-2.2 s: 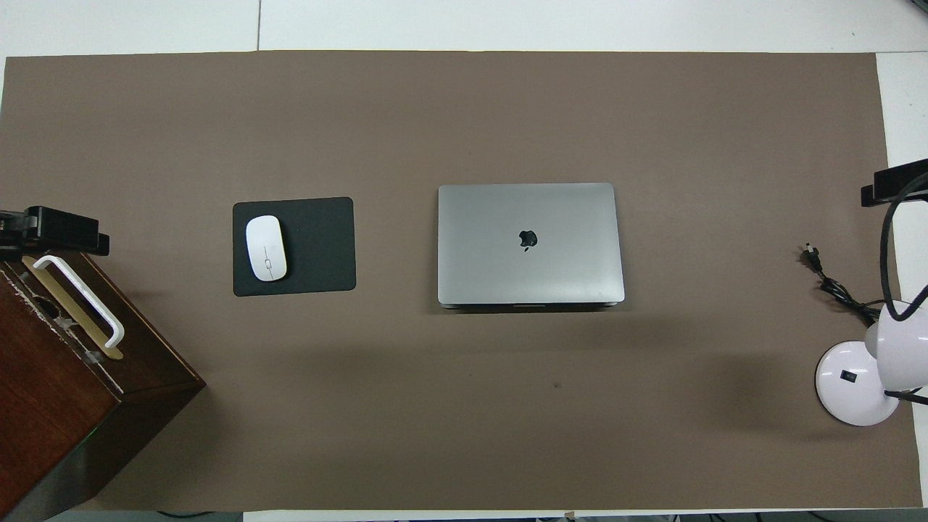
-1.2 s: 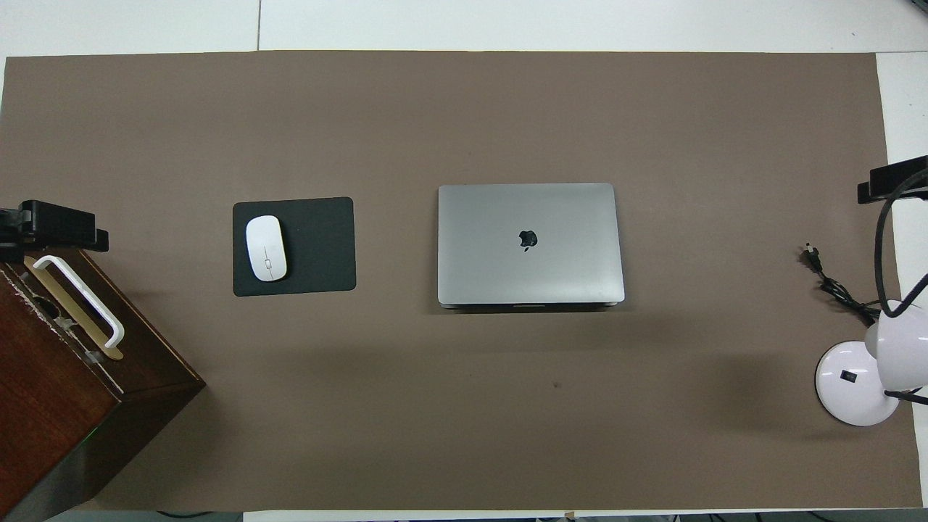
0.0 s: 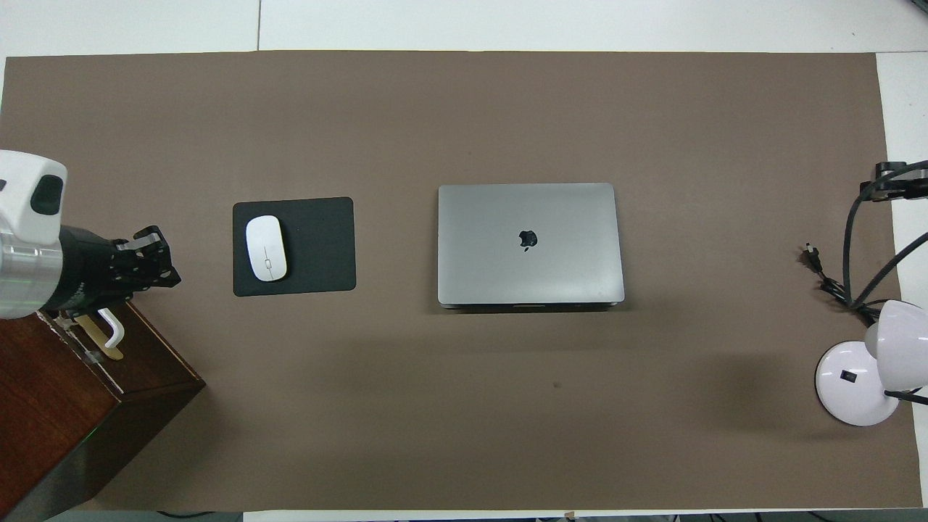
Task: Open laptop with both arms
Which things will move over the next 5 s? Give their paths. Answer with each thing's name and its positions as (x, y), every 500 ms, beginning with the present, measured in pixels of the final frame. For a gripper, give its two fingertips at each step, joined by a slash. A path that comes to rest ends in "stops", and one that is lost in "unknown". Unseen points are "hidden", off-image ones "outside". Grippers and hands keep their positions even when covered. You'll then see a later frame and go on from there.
robot's left gripper: (171, 274)/(170, 275) (243, 295)/(243, 295) (286, 302)/(286, 302) (329, 296)/(329, 296) (350, 283)/(350, 283) (358, 288)/(358, 289) (386, 309)/(386, 309) (412, 325)/(412, 325) (428, 311)/(429, 312) (444, 306)/(445, 306) (449, 298)/(449, 299)
robot's right gripper: (879, 191)/(866, 190) (802, 201)/(802, 201) (773, 213)/(749, 201) (734, 238)/(701, 207) (666, 264)/(640, 226) (622, 283)/(602, 243) (584, 310)/(571, 269) (583, 325)/(567, 287) (582, 328)/(565, 291) (577, 325)/(560, 287) (577, 323)/(559, 286)

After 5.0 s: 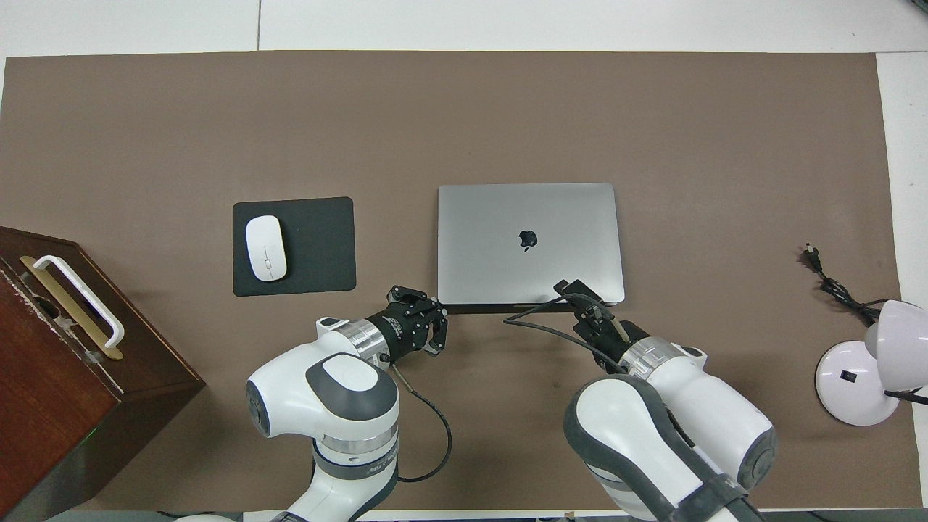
robot's right gripper: (577, 323)/(559, 286) (576, 321)/(558, 284) (575, 321)/(557, 283) (573, 320)/(554, 283) (579, 303)/(561, 266) (574, 293)/(556, 256) (573, 267)/(557, 228) (582, 228)/(567, 187) (585, 206)/(574, 162) (601, 182)/(593, 136) (604, 162)/(597, 114)

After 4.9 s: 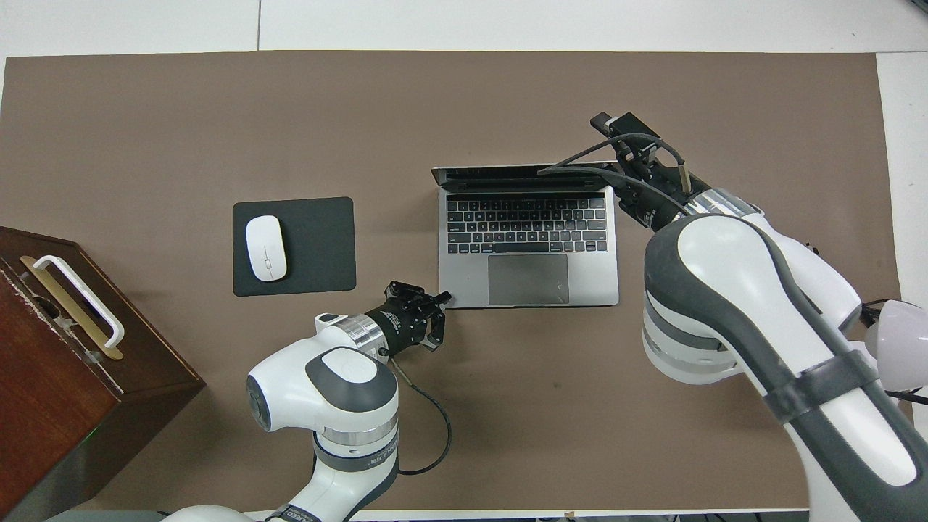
robot's left gripper: (446, 293)/(447, 294) (446, 293)/(447, 294) (446, 293)/(447, 294) (446, 293)/(447, 294) (446, 293)/(447, 294) (443, 291)/(443, 291) (434, 272)/(435, 272) (404, 241)/(404, 241) (346, 192)/(346, 192) (268, 158)/(268, 159) (206, 144)/(213, 152)
robot's right gripper: (604, 166)/(597, 119) (604, 153)/(597, 105) (607, 139)/(601, 90) (589, 146)/(581, 98) (584, 166)/(574, 119) (592, 162)/(587, 113) (617, 141)/(595, 104) (736, 137)/(685, 129) (833, 212)/(761, 214) (875, 229)/(799, 225) (893, 210)/(816, 203)

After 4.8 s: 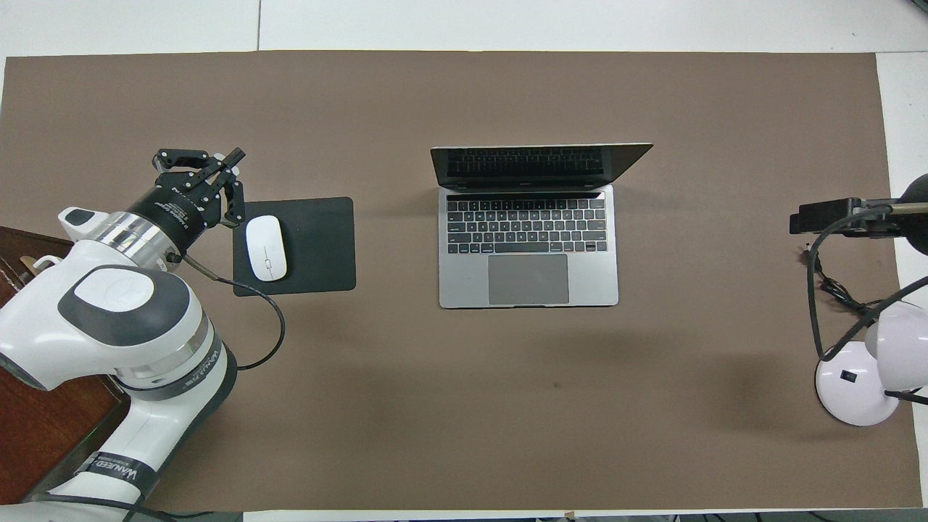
robot's left gripper: (225, 147)/(228, 150) (162, 128)/(193, 162) (121, 104)/(164, 158) (116, 109)/(135, 167) (99, 162)/(85, 214) (104, 244)/(57, 286) (133, 291)/(72, 321) (107, 278)/(42, 300) (120, 276)/(51, 293) (125, 240)/(52, 253) (122, 231)/(48, 243)
robot's right gripper: (877, 223)/(801, 218) (918, 208)/(837, 202) outside/(863, 192) outside/(869, 191) outside/(871, 191) outside/(880, 191) outside/(880, 193) outside/(882, 193) outside/(886, 194) stops

